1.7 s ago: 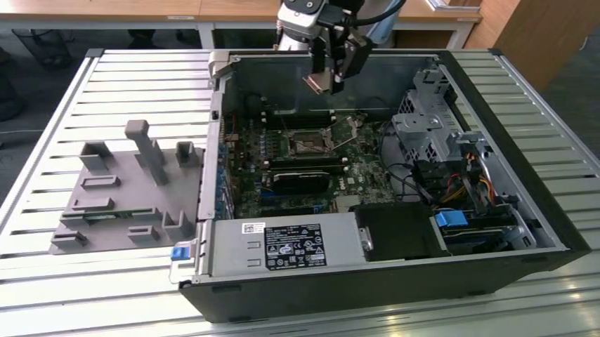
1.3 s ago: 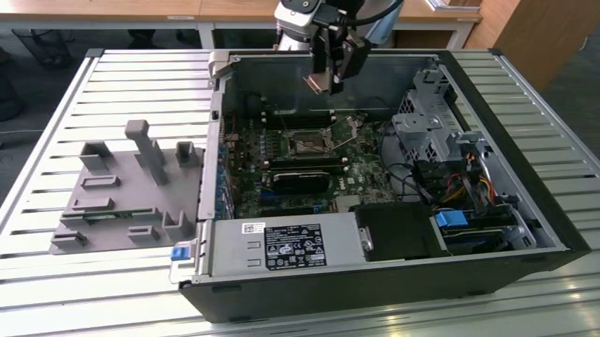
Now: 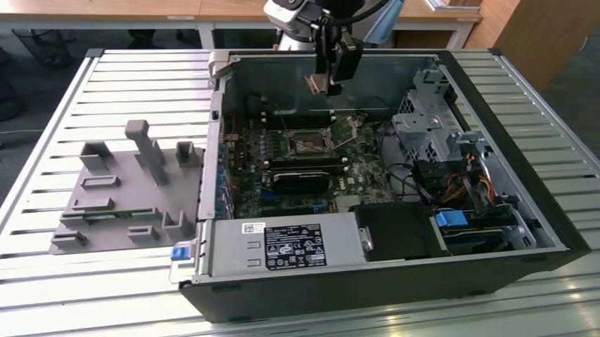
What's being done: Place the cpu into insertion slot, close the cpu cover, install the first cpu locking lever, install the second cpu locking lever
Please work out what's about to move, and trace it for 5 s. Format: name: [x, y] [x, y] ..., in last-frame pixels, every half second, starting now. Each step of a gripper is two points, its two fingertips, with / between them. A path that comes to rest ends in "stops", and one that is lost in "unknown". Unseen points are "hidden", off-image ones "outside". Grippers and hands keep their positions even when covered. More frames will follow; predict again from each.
square silver CPU: [320, 83] [320, 84] [320, 85] [320, 85] [319, 88] [319, 90] [320, 92] [319, 95] [319, 97] [318, 100] [318, 103]
gripper: [333, 96]/[323, 78] [332, 97]/[324, 79] [331, 97]/[325, 79] [330, 98]/[324, 80] [329, 101]/[323, 84] [330, 103]/[324, 86] [330, 105]/[324, 87] [329, 108]/[323, 91] [329, 110]/[323, 93] [330, 113]/[324, 96] [329, 116]/[323, 99]

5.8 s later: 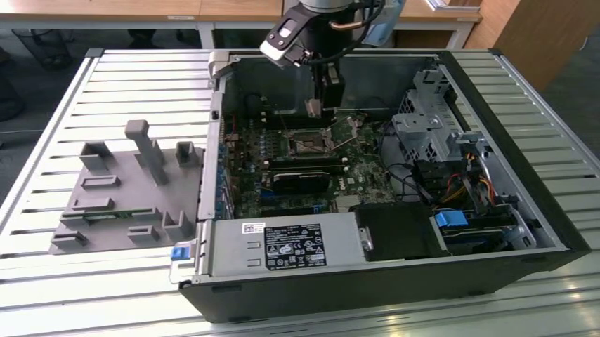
square silver CPU: [318, 108] [314, 110] [313, 112] [312, 115] [311, 118] [311, 120] [310, 122] [310, 124] [310, 127] stops
gripper: [327, 120]/[322, 104] [323, 123]/[319, 106] [320, 124]/[316, 107] [319, 127]/[315, 110] [318, 130]/[314, 114] [318, 133]/[314, 116] [318, 134]/[314, 117] [317, 137]/[313, 120] [317, 139]/[313, 123] stops

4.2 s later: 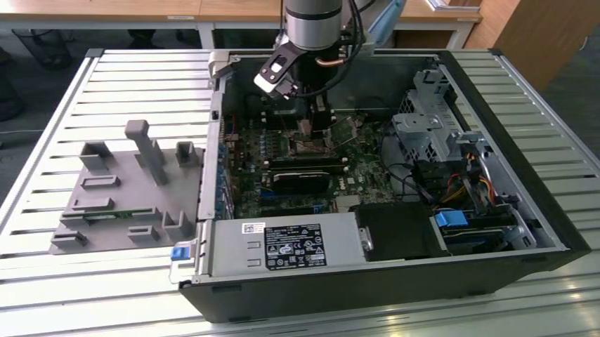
square silver CPU: [309, 127] [309, 129] [308, 131] [308, 132] [308, 133] [308, 135] [307, 136] [307, 138] stops
gripper: [317, 140]/[313, 123] [316, 142]/[312, 125] [315, 144]/[311, 127] [315, 146]/[311, 129] [314, 147]/[310, 131] [313, 148]/[310, 132] [313, 148]/[309, 132] stops

